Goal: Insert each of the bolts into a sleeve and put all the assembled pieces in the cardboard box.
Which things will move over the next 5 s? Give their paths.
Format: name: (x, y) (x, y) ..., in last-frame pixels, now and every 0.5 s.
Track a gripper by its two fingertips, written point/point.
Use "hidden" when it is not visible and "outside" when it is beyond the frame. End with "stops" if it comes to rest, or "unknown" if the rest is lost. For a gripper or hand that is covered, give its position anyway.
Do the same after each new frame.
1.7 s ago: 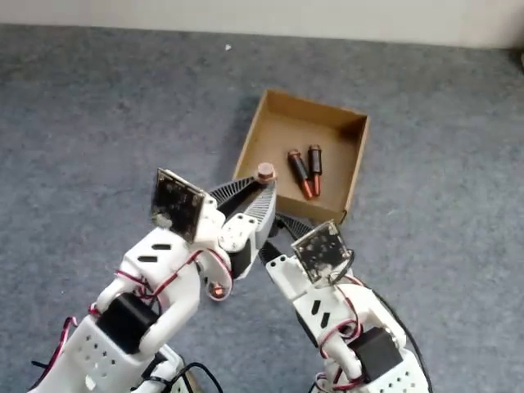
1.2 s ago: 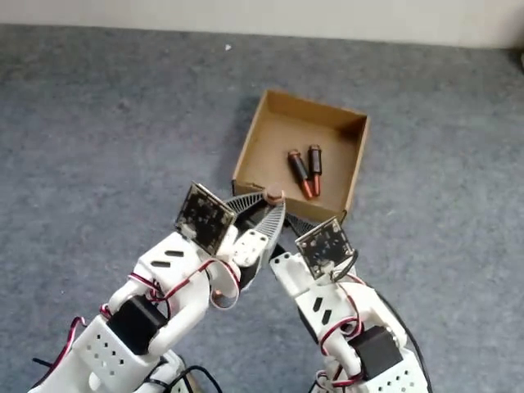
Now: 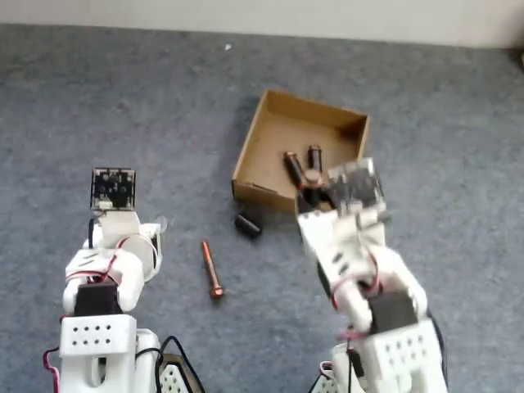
copper bolt: (314, 192) hidden hidden (337, 168) (337, 168) (337, 168) (337, 168) hidden (337, 168) stops
black sleeve: (313, 194) hidden hidden (337, 160) (337, 160) (337, 160) (337, 160) hidden (337, 160) stops
copper bolt with black sleeve: (296, 174) (288, 176) (274, 183) (274, 184) hidden hidden (274, 184) stops
copper bolt with black sleeve: (315, 169) (311, 169) (305, 169) stops
left gripper: (133, 230)/(140, 231) (134, 231)/(141, 232) (135, 232)/(142, 233) (127, 232)/(133, 233) (127, 232)/(133, 233) (127, 232)/(133, 233) (127, 232)/(133, 233) (125, 229)/(132, 230) (141, 220)/(147, 239) (158, 225)/(163, 257) (174, 237)/(172, 272)
right gripper: (300, 192)/(322, 187) (305, 172)/(325, 167) (309, 156)/(341, 151) (254, 201)/(277, 188) (240, 231)/(263, 214) (243, 233)/(260, 219) (265, 223)/(281, 213) (307, 220)/(324, 215) (335, 219)/(353, 217) (342, 219)/(360, 217) (341, 222)/(359, 220)

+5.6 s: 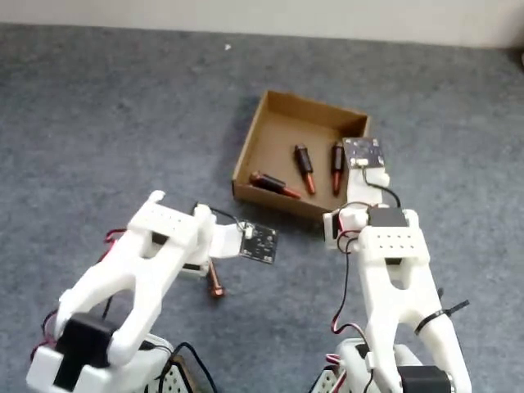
copper bolt: (211, 271) (223, 273) (228, 275) hidden hidden (250, 201) (254, 172) (273, 191) (274, 195) (272, 193) (268, 187)
black sleeve: hidden hidden hidden hidden hidden (313, 222) (302, 226) (287, 229) (285, 230) (280, 227) (276, 211)
left gripper: (204, 250)/(195, 276) (222, 266)/(217, 282) (229, 278)/(225, 289) (231, 263)/(231, 274) (235, 232)/(241, 243) (241, 186)/(258, 196) (245, 154)/(265, 157) (264, 174)/(284, 178) (266, 178)/(286, 182) (262, 176)/(283, 180) (255, 170)/(278, 173)
right gripper: (341, 222)/(359, 220) (341, 222)/(359, 220) (342, 222)/(360, 220) (341, 223)/(359, 220) (339, 224)/(357, 221) (305, 226)/(325, 219) (291, 229)/(312, 219) (275, 235)/(293, 219) (273, 235)/(291, 218) (266, 231)/(285, 215) (262, 217)/(284, 198)

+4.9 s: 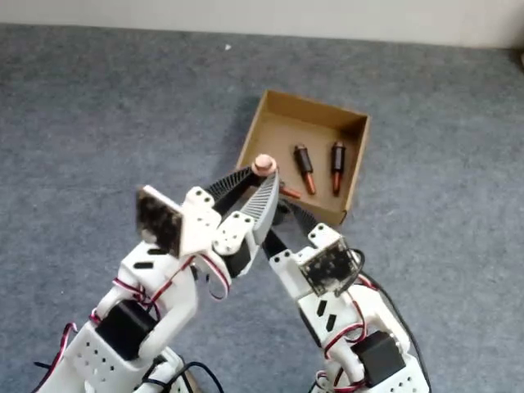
copper bolt: (267, 186) (272, 198) (283, 202) (308, 198) (318, 199) (322, 192) (328, 172) (321, 122) hidden (321, 151) (321, 151)
black sleeve: (277, 212) (273, 202) (282, 203) (307, 198) (317, 198) (322, 192) (328, 172) (320, 119) hidden (321, 147) (321, 147)
left gripper: (255, 169)/(277, 172) (260, 178)/(283, 183) (266, 189)/(294, 207) (233, 190)/(268, 202) (165, 184)/(178, 185) (145, 191)/(150, 190) (148, 209)/(153, 208) (150, 232)/(156, 232) (151, 237)/(156, 237) stops
right gripper: (262, 218)/(284, 200) (264, 209)/(286, 189) (272, 206)/(294, 188) (295, 199)/(317, 186) (305, 196)/(327, 189) (309, 189)/(332, 183) (313, 169)/(338, 163) (312, 119)/(333, 113) (312, 130)/(332, 127) (322, 141)/(349, 137) (334, 184)/(360, 179)

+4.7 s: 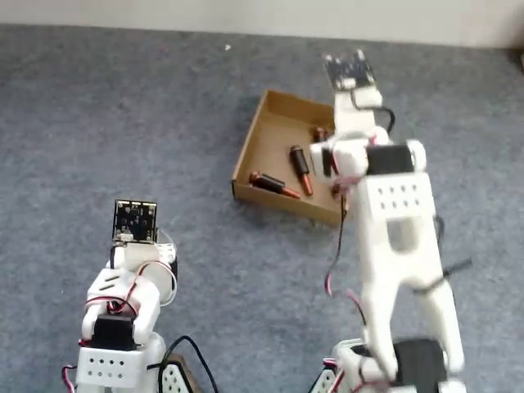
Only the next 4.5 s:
left gripper: (151, 237)/(156, 237) (151, 237)/(156, 237) (151, 237)/(156, 237) (151, 237)/(156, 237) (150, 259)/(156, 260) (149, 274)/(155, 276) stops
right gripper: (327, 143)/(357, 139) (332, 197)/(353, 193) (327, 230)/(334, 228) (323, 245)/(330, 244) (324, 265)/(331, 264) (332, 279)/(339, 278) (343, 282)/(351, 282) stops

